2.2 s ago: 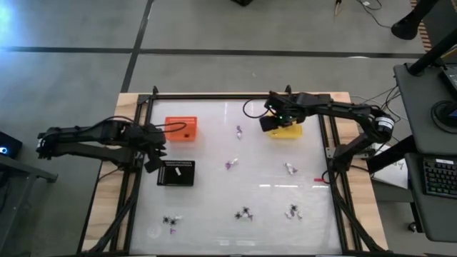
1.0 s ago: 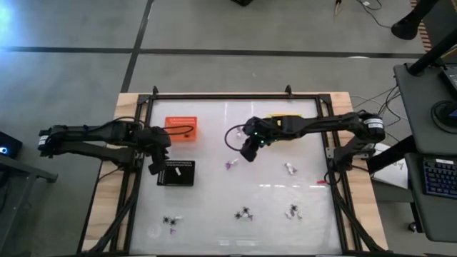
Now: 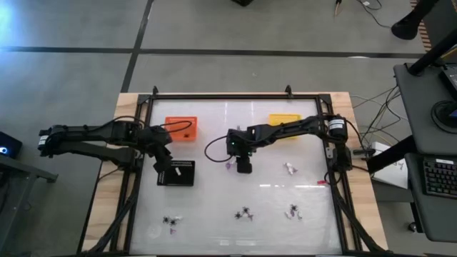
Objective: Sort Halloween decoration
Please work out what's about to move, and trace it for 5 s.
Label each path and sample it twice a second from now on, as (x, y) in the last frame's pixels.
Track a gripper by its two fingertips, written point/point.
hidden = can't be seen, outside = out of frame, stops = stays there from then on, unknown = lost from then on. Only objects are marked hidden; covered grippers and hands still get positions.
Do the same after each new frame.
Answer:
small white ghost: (234, 161) (234, 161) (233, 161) hidden hidden (196, 150) (190, 152) (183, 162) (179, 167) (177, 176) (176, 183)
robot's left gripper: (171, 154)/(172, 158) (171, 154)/(172, 158) (171, 154)/(172, 158) (172, 153)/(173, 156) (172, 153)/(172, 156) (172, 146)/(173, 150) (170, 145)/(171, 149) stops
robot's right gripper: (237, 161)/(236, 156) (236, 162)/(236, 158) (235, 160)/(235, 159) (226, 155)/(226, 155) (213, 152)/(213, 152) (201, 152)/(201, 152) (194, 154)/(194, 154) (185, 164)/(185, 164) (184, 167)/(184, 167) (185, 168)/(186, 165) (209, 150)/(212, 146)

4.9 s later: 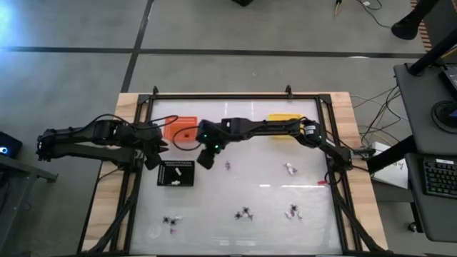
robot's right gripper: (202, 157)/(205, 153) (228, 128)/(231, 125) (239, 123)/(242, 120) (235, 125)/(239, 122) (232, 128)/(235, 126) (232, 128)/(235, 126) (232, 128)/(233, 127) (233, 128)/(233, 128) (239, 124)/(239, 124) (261, 119)/(262, 119) (281, 124)/(281, 124)

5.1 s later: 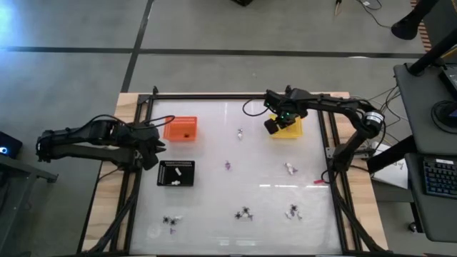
robot's left gripper: (165, 146)/(166, 149) (165, 146)/(166, 149) (167, 150)/(168, 153) (169, 169)/(170, 172) (168, 190)/(169, 193) (178, 200)/(180, 205) (180, 211)/(181, 217) (180, 215)/(181, 221) (179, 215)/(180, 218) (183, 220)/(183, 221) (184, 221)/(184, 221)
robot's right gripper: (283, 126)/(283, 125) (282, 126)/(285, 124) (276, 121)/(281, 119) (273, 114)/(277, 110) (274, 113)/(278, 110) (275, 114)/(279, 110) (276, 115)/(280, 111) stops

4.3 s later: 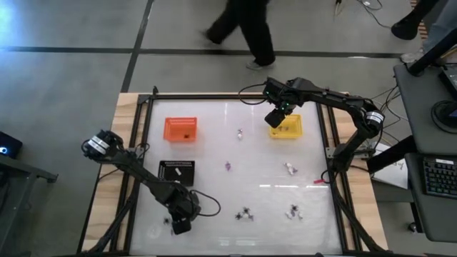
robot's left gripper: (181, 218)/(181, 218) (185, 222)/(185, 222) (177, 210)/(177, 210) (175, 179)/(175, 179) (169, 171)/(170, 171) (167, 168)/(168, 170) (171, 162)/(172, 166) (169, 159)/(169, 163) stops
robot's right gripper: (278, 116)/(282, 112) (278, 116)/(282, 112) (278, 116)/(282, 112) (278, 117)/(282, 113) (279, 118)/(283, 114) (278, 117)/(283, 114) (273, 123)/(277, 120) (269, 142)/(274, 138) (279, 158)/(284, 154) (291, 162)/(294, 159) (285, 164)/(289, 160)

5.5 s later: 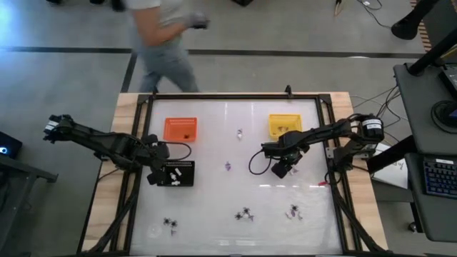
small white ghost: hidden hidden hidden hidden (233, 145) (204, 151) (191, 160) (178, 170) (172, 171) (167, 172) (167, 172)
robot's left gripper: (166, 160)/(167, 163) (166, 160)/(167, 163) (166, 159)/(167, 163) (167, 159)/(168, 162) (175, 154)/(175, 158) stops
robot's right gripper: (289, 166)/(293, 163) (290, 167)/(292, 165) (289, 167)/(289, 167) (268, 162)/(268, 162) (234, 149)/(234, 149) (207, 153)/(207, 153) (191, 164)/(191, 164) (190, 168)/(190, 168) (188, 169)/(189, 167) (199, 170)/(201, 166) (231, 160)/(233, 156)

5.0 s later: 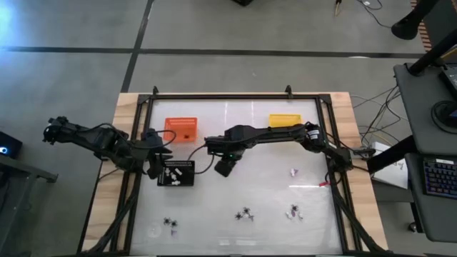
robot's right gripper: (231, 160)/(233, 156) (235, 161)/(237, 157) (227, 164)/(229, 160) (228, 166)/(230, 162) (229, 162)/(229, 162) (235, 151)/(236, 151) (257, 132)/(257, 132) (278, 127)/(278, 127) (288, 129)/(288, 129) (287, 129)/(288, 128) (283, 126)/(287, 123)

